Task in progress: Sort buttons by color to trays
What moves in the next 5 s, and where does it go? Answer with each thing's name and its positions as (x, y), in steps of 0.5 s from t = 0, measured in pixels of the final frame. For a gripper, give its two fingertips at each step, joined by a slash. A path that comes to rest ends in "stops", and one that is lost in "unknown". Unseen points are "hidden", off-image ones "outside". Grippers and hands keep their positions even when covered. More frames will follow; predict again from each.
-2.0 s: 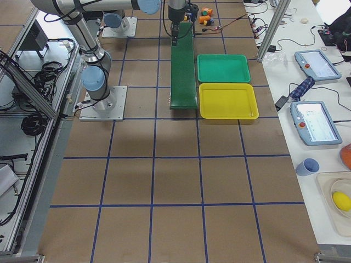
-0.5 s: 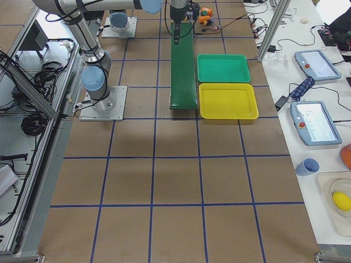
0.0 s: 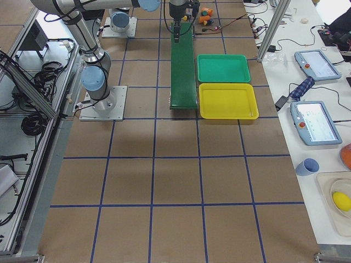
orange cylinder: (207, 11) (207, 11) (207, 11) (207, 11) (207, 10) (208, 8) (204, 11) (196, 16) (188, 22) (184, 24) (183, 26)
robot's left gripper: outside outside/(209, 3) (210, 5)/(206, 8) (208, 9)/(204, 12) (208, 10)/(204, 14) (207, 11)/(205, 13) (203, 5)/(200, 7) (194, 10)/(189, 10) (190, 22)/(183, 22) (186, 24)/(180, 24) (186, 26)/(177, 26)

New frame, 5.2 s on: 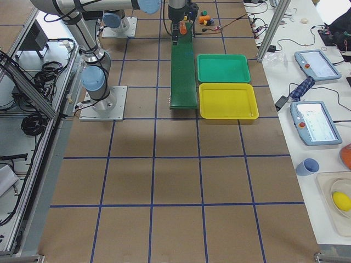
orange cylinder: (183, 28) (183, 29) (183, 30) (183, 32) (183, 34) (183, 35) (183, 37) (183, 38) (184, 40) (184, 42) (184, 43)
green push button: (204, 14) (204, 14) (204, 14) (204, 14) (204, 14) (204, 14) (204, 12) (202, 8) (199, 7) (195, 10) (191, 14)
robot's left gripper: (189, 22)/(178, 23) (201, 8)/(189, 9) (208, 2)/(197, 2) (212, 5)/(202, 5) (210, 11)/(200, 11) (206, 16)/(197, 15) (203, 17)/(200, 17) (203, 11)/(200, 11) (197, 10)/(195, 10) (188, 15)/(187, 17) (180, 24)/(181, 26)

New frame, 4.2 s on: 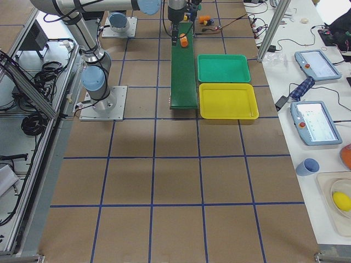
orange cylinder: (184, 41) (184, 42) (184, 44) (184, 45) (184, 47) (184, 49) (184, 50) (184, 52) (184, 53) (184, 55) (184, 57)
green push button: (198, 7) (194, 11) (190, 16) (185, 24) (181, 31) (181, 33) (180, 34) (180, 36) (180, 37) (179, 39) (179, 40)
robot's left gripper: (195, 11)/(193, 12) (184, 18)/(184, 20) (178, 26)/(179, 28) (177, 29)/(178, 32) (184, 20)/(185, 27) (197, 9)/(199, 15) (204, 8)/(207, 14) (193, 9)/(196, 14) (185, 7)/(189, 11) (184, 10)/(190, 14) (185, 13)/(190, 17)

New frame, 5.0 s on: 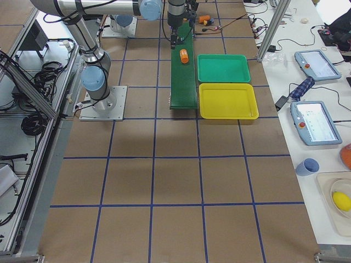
orange cylinder: (184, 56) (184, 58) (184, 60) (184, 62) (184, 64) (184, 66) (185, 67) (185, 69) (185, 71) (185, 73) (185, 75)
green push button: (179, 40) (179, 42) (179, 43) (179, 45) (178, 46) (178, 48) (178, 50) (178, 52) stops
robot's left gripper: (185, 13)/(191, 17) (184, 15)/(190, 19) (186, 17)/(190, 20) (189, 14)/(192, 16) (187, 10)/(189, 13) (186, 15)/(186, 17) (179, 24)/(179, 27) (180, 23)/(180, 28) (186, 10)/(187, 16) (184, 5)/(186, 10) (180, 10)/(183, 15)
robot's right gripper: (175, 38)/(174, 49) (180, 40)/(180, 50) (181, 41)/(180, 52) (180, 41)/(180, 52) (180, 43)/(180, 54) (180, 45)/(179, 56) (182, 45)/(181, 56) (185, 44)/(183, 54) (182, 45)/(180, 54) (181, 50)/(179, 59) (180, 56)/(179, 59)

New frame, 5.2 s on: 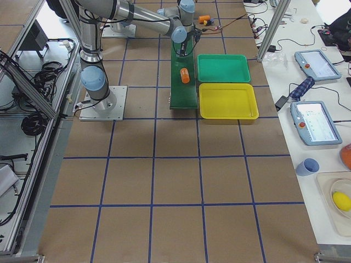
orange cylinder: (185, 76) (185, 78) (185, 80) (185, 82) (185, 83) (185, 85) (185, 88) (185, 90) (186, 92) (186, 95) (186, 97)
green push button: (182, 53) (194, 56) (206, 60) (214, 64) (219, 68) (224, 71) stops
robot's left gripper: (179, 11)/(183, 16) (181, 12)/(183, 15) (186, 12)/(187, 15) (188, 18)/(188, 21) (185, 27)/(185, 29) (183, 26)/(183, 30) (194, 9)/(196, 14) (200, 7)/(204, 12) (200, 12)/(205, 17) (201, 15)/(206, 20) (201, 16)/(206, 21)
robot's right gripper: (183, 54)/(182, 58) (200, 52)/(199, 56) (211, 59)/(210, 63) (216, 64)/(216, 68) (215, 59)/(214, 69) (201, 54)/(199, 64) (192, 52)/(190, 62) (187, 51)/(185, 61) stops

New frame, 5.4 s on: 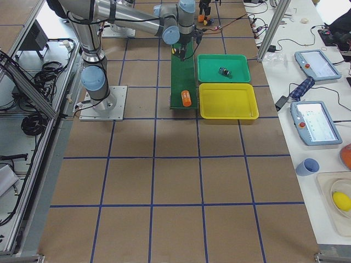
orange cylinder: (186, 99) (187, 107) (188, 115) (188, 122) (189, 125) (189, 129) stops
yellow push button: (177, 51) (177, 53) (177, 55) (179, 57) (185, 61) (191, 65) (201, 74) (219, 92) (223, 102) stops
orange cylinder: (204, 19) (204, 16) (203, 14) (203, 12) hidden hidden hidden (182, 26) (182, 28) (182, 30) (182, 33)
robot's left gripper: (201, 16)/(205, 20) (199, 16)/(203, 20) (199, 17)/(201, 19) (196, 11)/(198, 14) (189, 12)/(190, 14) (183, 16)/(183, 19) (179, 21)/(178, 23) (180, 24)/(180, 27) (180, 21)/(181, 27) (197, 10)/(199, 15) (209, 13)/(214, 18)
robot's right gripper: (184, 51)/(182, 61) (184, 51)/(182, 61) (183, 50)/(182, 60) (181, 52)/(180, 61) (181, 58)/(180, 64) (187, 60)/(186, 64) (207, 74)/(207, 79) (224, 93)/(225, 98) (226, 94)/(227, 102) (213, 76)/(215, 87) (195, 53)/(196, 64)

